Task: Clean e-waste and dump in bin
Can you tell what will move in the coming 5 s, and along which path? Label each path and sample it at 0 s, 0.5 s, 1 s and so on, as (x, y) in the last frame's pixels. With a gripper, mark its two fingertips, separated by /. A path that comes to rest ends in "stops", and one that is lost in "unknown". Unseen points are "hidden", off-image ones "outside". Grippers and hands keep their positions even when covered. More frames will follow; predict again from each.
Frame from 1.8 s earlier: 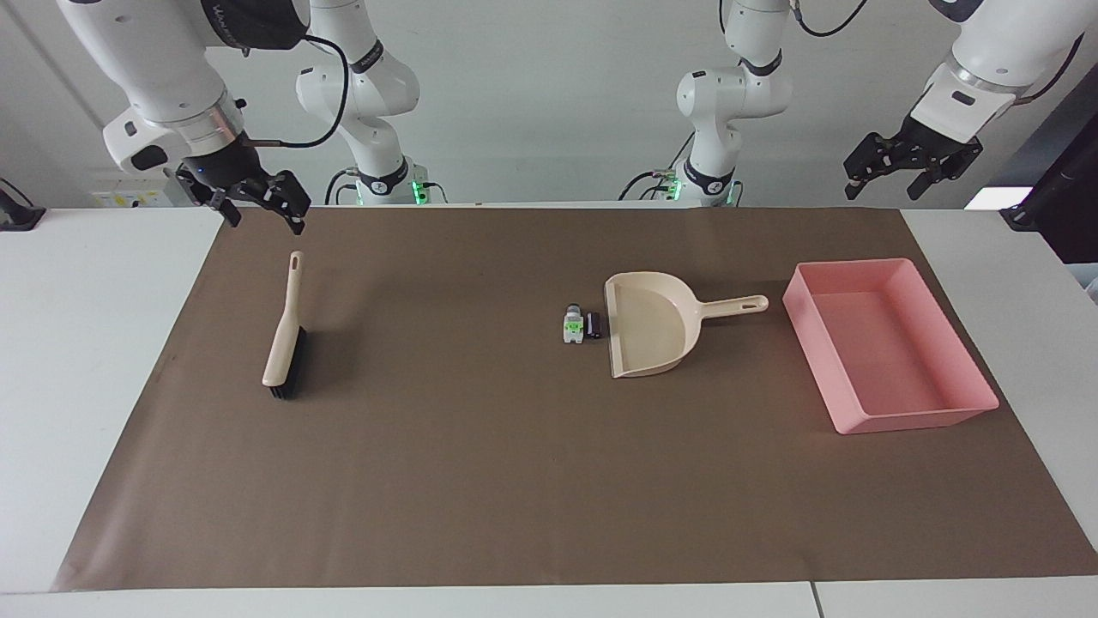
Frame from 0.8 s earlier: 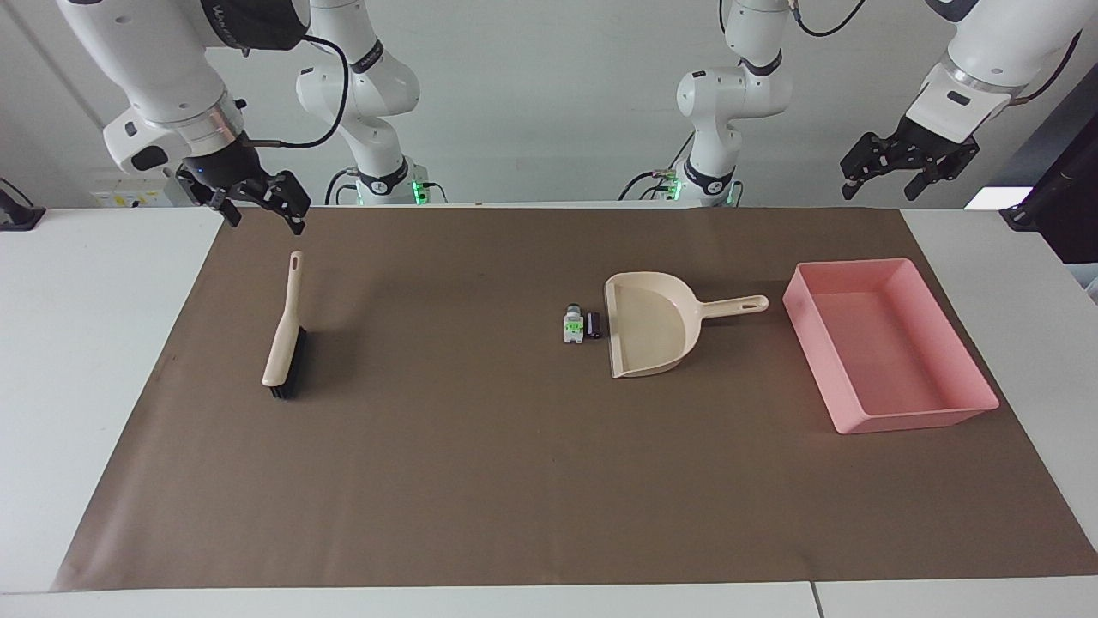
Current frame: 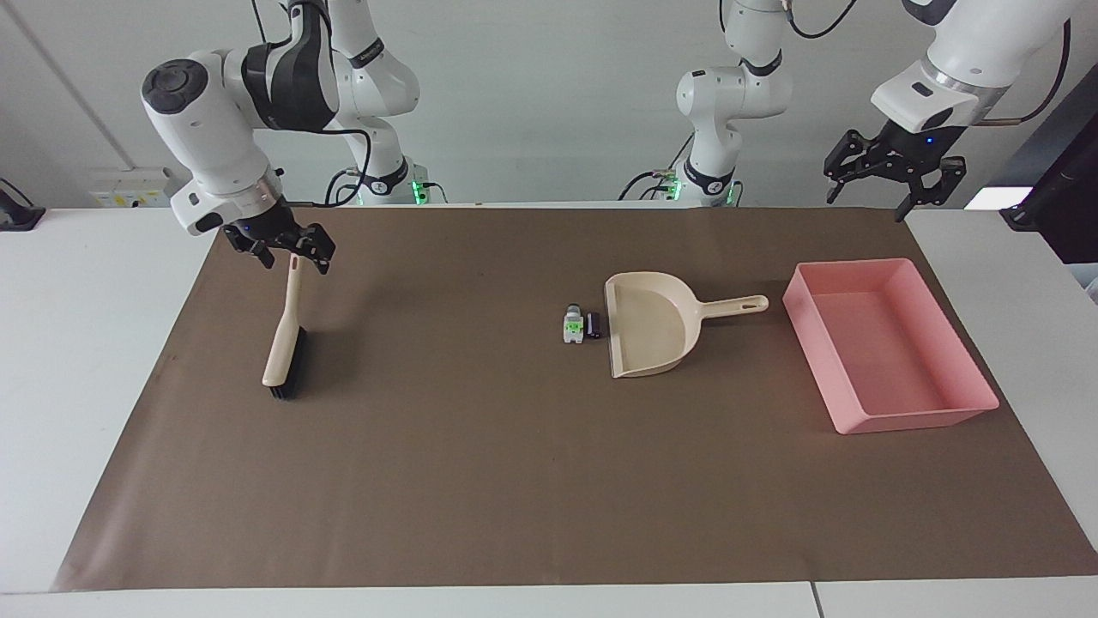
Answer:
beige hand brush: (285, 338) (285, 338) (285, 338) (285, 338) (286, 337) (313, 334) (381, 327) (466, 317) (511, 312) (537, 311) (545, 310)
robot's left gripper: (834, 198)/(897, 216) (809, 209)/(858, 245) (767, 216)/(795, 259) (747, 228)/(763, 271) (739, 245)/(755, 287) (747, 251)/(764, 291) (728, 268)/(743, 307) (714, 293)/(726, 329) (707, 304)/(718, 339) (708, 297)/(719, 331) (710, 308)/(714, 323)
robot's right gripper: (271, 265)/(322, 270) (262, 294)/(307, 297) (268, 301)/(313, 303) (276, 299)/(312, 300) (290, 299)/(306, 299) (305, 291)/(317, 290) (383, 283)/(396, 282) (466, 274)/(479, 274) (507, 269)/(520, 269) (520, 267)/(532, 266) (529, 268)/(540, 267)

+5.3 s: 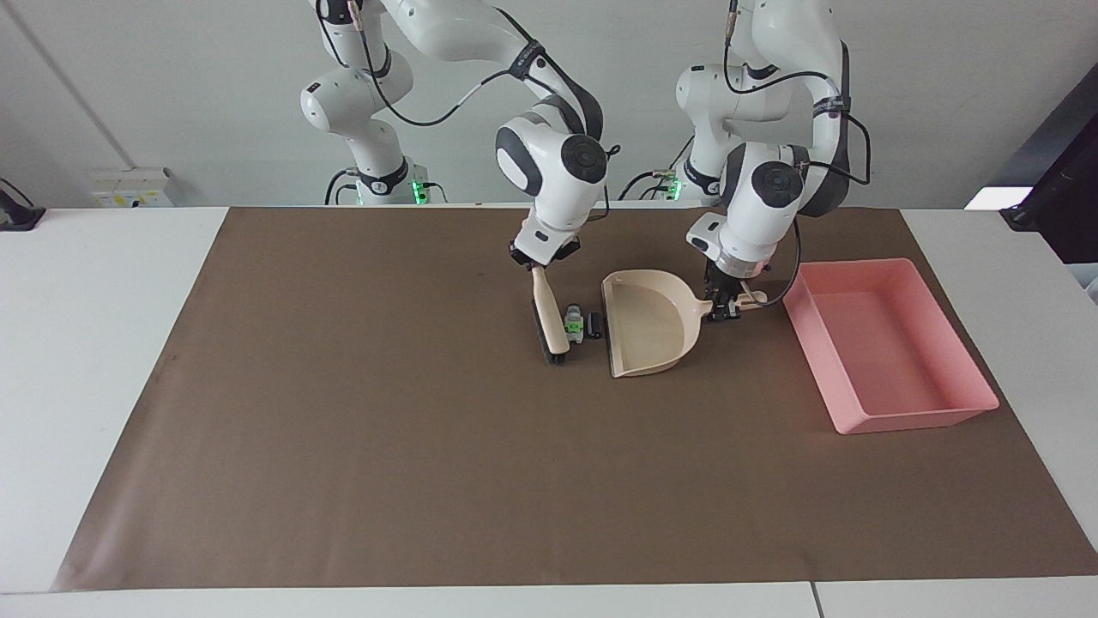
beige hand brush: (547, 309) (549, 311) (572, 301) (611, 290) (635, 285) (606, 285) (476, 280) (376, 281) (337, 292) (318, 312) (312, 323)
beige dustpan: (659, 319) (668, 315) (664, 314) (664, 313) (664, 310) (664, 304) (666, 300) (743, 299) (815, 297) (850, 293) (880, 289)
white, green and orange electronic part: (573, 324) (575, 324) (593, 318) (630, 308) (661, 304) (657, 298) (657, 293) (735, 288) (804, 285) (839, 281) (868, 277)
small black electronic part: (594, 324) (594, 324) (610, 324) (649, 317) (684, 315) (684, 312) (687, 308) (767, 303) (836, 298) (868, 292) (897, 287)
robot's left gripper: (709, 306)/(713, 320) (721, 301)/(724, 314) (715, 301)/(718, 314) (715, 301)/(718, 314) (716, 301)/(718, 314) (715, 300)/(718, 313) (715, 296)/(718, 310) (803, 284)/(810, 299) (881, 273)/(891, 287) (909, 266)/(921, 279) (927, 259)/(939, 272)
robot's right gripper: (529, 268)/(540, 267) (530, 269)/(541, 268) (550, 262)/(561, 260) (601, 243)/(611, 239) (616, 244)/(627, 240) (603, 242)/(615, 240) (479, 227)/(493, 228) (380, 222)/(395, 223) (350, 226)/(363, 227) (321, 257)/(334, 259) (324, 278)/(337, 279)

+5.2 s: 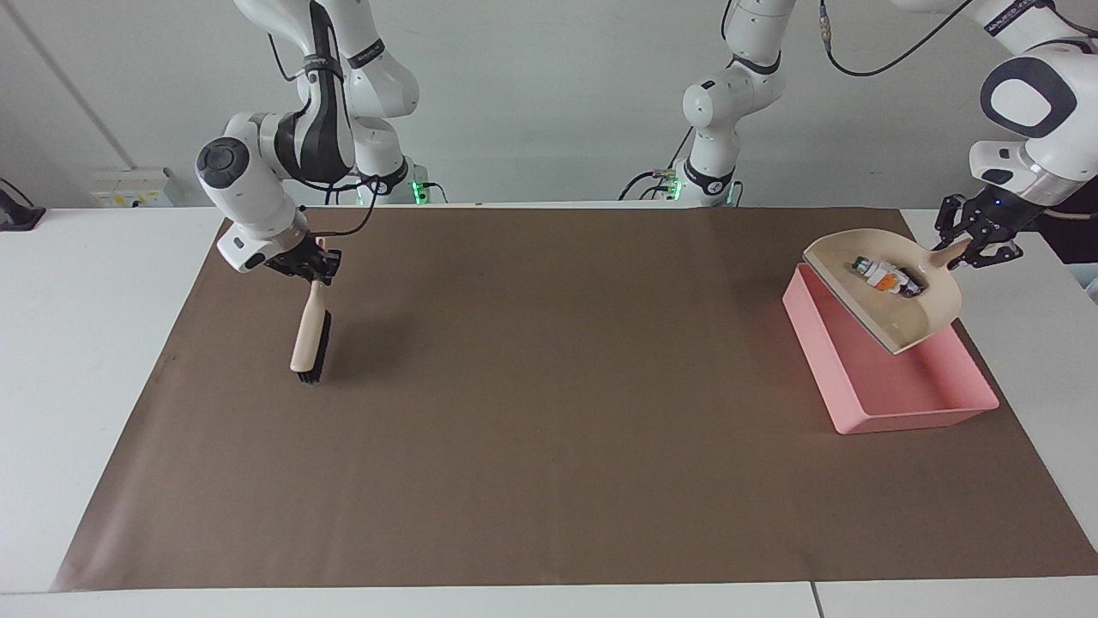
beige dustpan: (890, 287) (906, 296) (918, 303) (939, 293) (940, 280) (869, 278) (768, 296) (701, 314) (687, 328) (684, 334) (687, 339)
white, green and orange electronic part: (878, 275) (895, 285) (893, 295) hidden hidden hidden hidden hidden hidden hidden hidden
small black electronic part: (908, 285) (925, 292) (917, 300) (869, 312) (839, 323) hidden (839, 323) stops
robot's left gripper: (939, 255)/(952, 267) (968, 263)/(981, 277) (989, 271)/(998, 285) (1010, 260)/(1018, 276) (1037, 227)/(1046, 244) (944, 239)/(951, 255) (821, 271)/(825, 286) (750, 303)/(752, 316) (741, 320)/(742, 334) stops
robot's right gripper: (314, 282)/(327, 282) (309, 284)/(321, 284) (309, 289)/(321, 289) (295, 288)/(330, 286) (245, 280)/(298, 280) (212, 223)/(269, 231) (221, 228)/(279, 238) (222, 224)/(281, 234) (237, 224)/(296, 232) stops

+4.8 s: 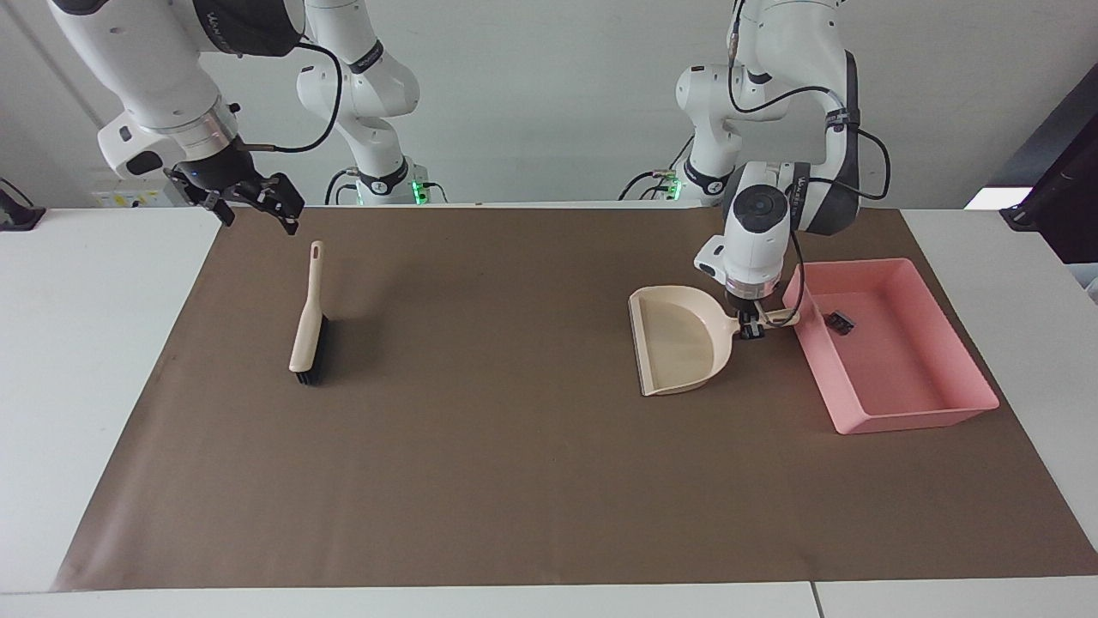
robot's left gripper: (741, 323)/(746, 337) (741, 315)/(751, 342) (778, 281)/(816, 311) (776, 287)/(828, 300) (801, 245)/(859, 251) (835, 206)/(896, 213) (841, 209)/(901, 214) (834, 224)/(893, 228) (833, 213)/(892, 218) (835, 208)/(894, 212) unknown

